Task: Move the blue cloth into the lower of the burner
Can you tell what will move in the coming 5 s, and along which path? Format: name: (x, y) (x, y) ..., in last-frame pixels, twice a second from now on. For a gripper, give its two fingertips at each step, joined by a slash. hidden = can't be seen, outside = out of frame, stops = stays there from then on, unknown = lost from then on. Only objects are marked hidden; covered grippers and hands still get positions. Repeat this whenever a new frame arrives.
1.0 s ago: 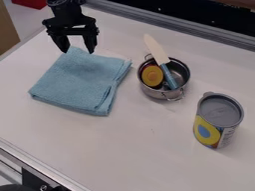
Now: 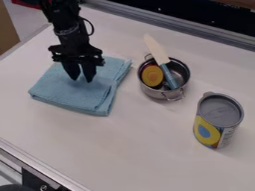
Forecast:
blue cloth: (81, 82) (76, 85) (71, 89) (66, 93) (58, 107) (64, 117) (85, 126) (104, 135) (115, 137) (122, 138) (122, 138)
black robot gripper: (75, 80)/(89, 82) (72, 85)/(83, 87) (69, 90)/(77, 91) (66, 95)/(71, 96) (59, 109)/(63, 110) (65, 119)/(69, 120) (87, 128)/(91, 128) (106, 138)/(110, 138) (118, 140)/(122, 141) (127, 138)/(132, 138) (125, 121)/(135, 123)

